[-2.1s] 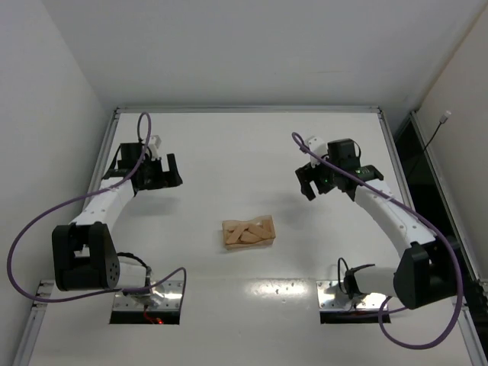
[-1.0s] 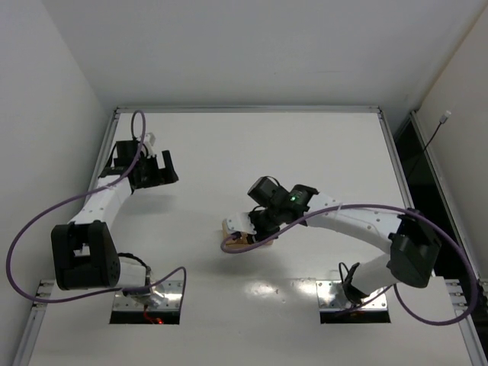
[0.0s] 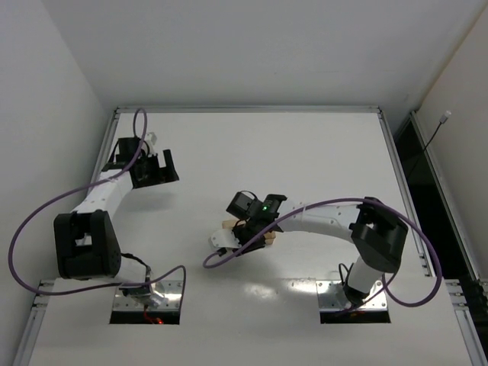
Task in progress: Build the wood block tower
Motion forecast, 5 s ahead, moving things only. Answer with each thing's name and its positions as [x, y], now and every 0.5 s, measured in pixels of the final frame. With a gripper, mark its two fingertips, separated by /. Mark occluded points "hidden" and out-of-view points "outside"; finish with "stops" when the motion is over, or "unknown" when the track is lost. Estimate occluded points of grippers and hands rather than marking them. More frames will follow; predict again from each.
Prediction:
clear amber plastic box: [249, 233] [249, 233] [249, 234] [250, 236] [250, 236] [250, 236] [249, 236] [238, 217] [218, 187] [222, 198] [226, 209]
wood block: [236, 227] hidden hidden hidden hidden hidden hidden hidden [208, 187] [212, 195] [217, 203]
wood block with dark marking: hidden hidden [243, 244] [244, 246] hidden hidden hidden hidden [211, 196] [218, 205] [225, 215]
wood block: hidden hidden hidden [251, 241] hidden hidden hidden hidden [219, 194] [224, 203] [229, 213]
wood block: [266, 228] [266, 228] [267, 230] [267, 233] [267, 233] [267, 233] [267, 233] [255, 216] [234, 191] [235, 202] [236, 212]
wood block: hidden hidden hidden [237, 236] hidden hidden hidden hidden [207, 188] [229, 196] [251, 203]
wood block: [259, 232] [259, 232] [260, 234] [260, 236] [260, 236] [261, 236] [260, 236] [249, 220] [228, 194] [241, 207] [253, 220]
robot's left gripper: [156, 182]/[179, 178] [157, 182]/[179, 178] [157, 183]/[179, 179] [157, 183]/[180, 178] [157, 183]/[180, 178] [157, 183]/[180, 178] [157, 183]/[180, 178] [155, 184]/[177, 179] [137, 180]/[158, 171] [137, 186]/[157, 177] [136, 185]/[156, 176]
robot's right gripper: [246, 251]/[244, 247] [246, 243]/[244, 239] [246, 245]/[244, 240] [247, 238]/[245, 232] [245, 252]/[241, 241] [247, 260]/[243, 250] [244, 257]/[242, 250] [241, 246]/[241, 246] [213, 191]/[213, 191] [221, 190]/[221, 190] [229, 206]/[229, 206]

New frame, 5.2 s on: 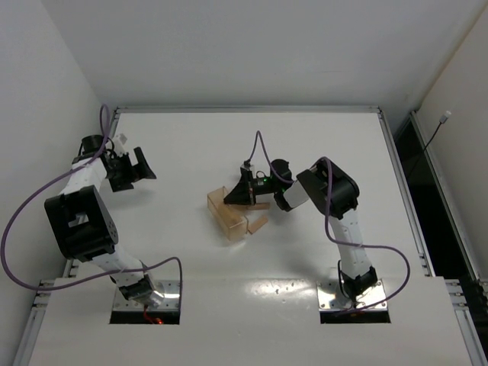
clear amber plastic box: [227, 213] [218, 209] [214, 200] [234, 175] [300, 149] [354, 149] [357, 148] stops
wood block: [219, 206] [210, 205] [209, 203] [214, 204] stops
wood block: [226, 203] [233, 199] [239, 197] stops
wood block: [231, 216] [234, 212] [240, 210] stops
wood block: [236, 216] [247, 210] stops
robot's left gripper: [136, 185]/[156, 176] [136, 185]/[156, 176] [136, 185]/[156, 177] [136, 185]/[156, 176] [140, 181]/[160, 173] [147, 178]/[167, 171] [148, 173]/[169, 168] stops
robot's right gripper: [226, 204]/[226, 204] [218, 200]/[218, 200] [212, 191]/[212, 191] [219, 168]/[219, 168] [290, 147]/[290, 147] [345, 144]/[345, 144] [341, 137]/[353, 136] [294, 152]/[304, 143] [276, 196]/[277, 190] [263, 204]/[263, 198] [260, 210]/[259, 203]

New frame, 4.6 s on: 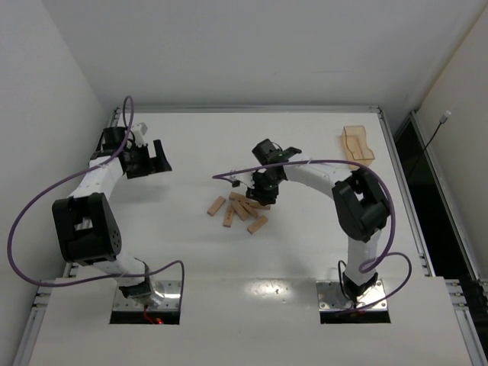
wood block with dark marking: [229, 216] [229, 216] [229, 216] [229, 216] [228, 221] [225, 232] stops
wood block: [240, 197] [240, 197] [240, 197] [239, 197] [239, 205] [240, 220] stops
wood block: [240, 210] [241, 212] [241, 214] [242, 215] [241, 221] [241, 235] stops
wood block: [249, 209] [249, 211] [248, 213] [248, 213] [247, 220] [248, 234] stops
wood block: [260, 205] [257, 197] [254, 189] [247, 183] [246, 194] [246, 213] [237, 191] [234, 176] [238, 180] [245, 188] [252, 195]
robot's right gripper: [261, 204]/[261, 197] [260, 208]/[259, 205] [260, 205]/[260, 203] [242, 176]/[242, 175] [245, 193]/[245, 192] [248, 216]/[248, 214] [232, 172]/[233, 171] [230, 185]/[231, 185] [242, 178]/[243, 178] [245, 184]/[245, 185] [252, 197]/[253, 198]

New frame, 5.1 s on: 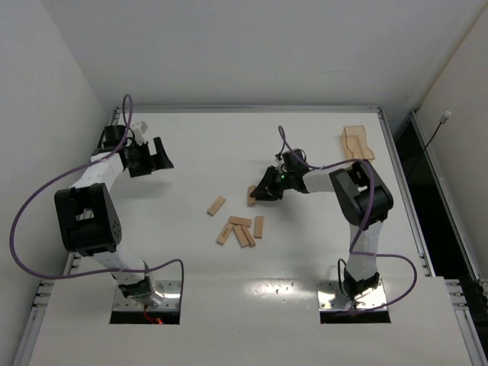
robot's left gripper: [154, 171]/[173, 166] [154, 173]/[174, 168] [161, 174]/[182, 171] [160, 174]/[181, 171] [159, 174]/[181, 171] [159, 174]/[181, 172] [160, 174]/[181, 172] [165, 179]/[186, 177] [165, 178]/[186, 177] [165, 178]/[186, 177] [179, 186]/[200, 188]
robot's right gripper: [251, 197]/[253, 199] [250, 196]/[259, 202] [274, 189]/[276, 190] [267, 197]/[268, 196] [259, 192]/[261, 192] [255, 191]/[258, 191] [252, 191]/[255, 190] [269, 193]/[272, 193] [257, 202]/[259, 201] [254, 204]/[257, 204] [274, 199]/[279, 199]

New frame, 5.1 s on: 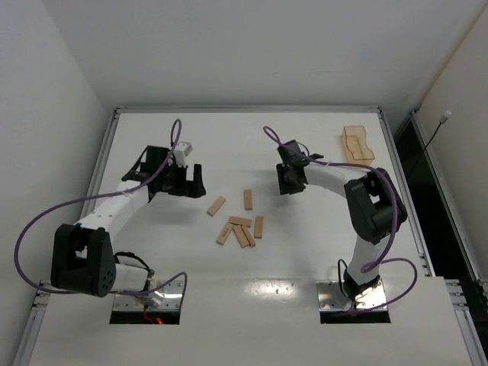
wood block: [217, 206] [217, 206] [217, 205] [218, 203] [227, 184] [246, 191] [246, 192] [248, 194] stops
robot's left gripper: [185, 188]/[206, 192] [211, 203]/[230, 213] [214, 208]/[221, 211] [217, 205]/[221, 205] [228, 184]/[232, 184] [246, 193]/[250, 194] [246, 197]/[250, 198] [248, 199]/[252, 199] [249, 199]/[253, 199] stops
robot's right gripper: [282, 194]/[286, 193] [304, 179]/[309, 178] [309, 180]/[314, 180] [310, 183]/[315, 183] [309, 183]/[314, 182] [308, 183]/[313, 183] [307, 186]/[311, 186] stops

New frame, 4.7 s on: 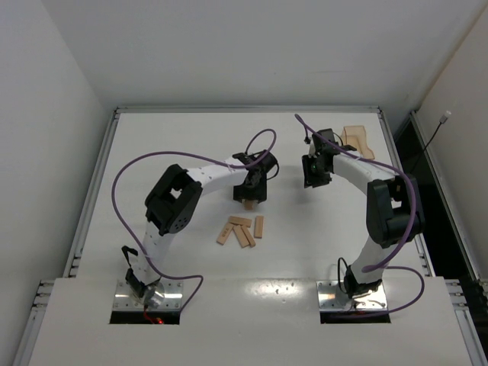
wood block: [258, 226] [258, 226] [258, 226] [258, 226] [258, 226] [258, 226] [261, 226] [257, 215] [251, 204] [250, 198] [251, 195]
robot's left gripper: [245, 202]/[258, 203] [249, 199]/[253, 199] [241, 199]/[264, 200] [225, 154]/[253, 156] [173, 159]/[199, 153] [169, 159]/[195, 153] [162, 161]/[188, 153] [164, 162]/[190, 153] [167, 165]/[192, 157] [168, 162]/[194, 154] [169, 162]/[194, 154]
robot's right gripper: [305, 186]/[309, 186] [305, 188]/[309, 188] [305, 193]/[309, 193] [305, 201]/[314, 198] [271, 222]/[281, 220] [251, 221]/[261, 219] [257, 226]/[263, 225] [258, 223]/[262, 222] [242, 194]/[247, 193] [247, 194]/[252, 194] [245, 191]/[250, 191]

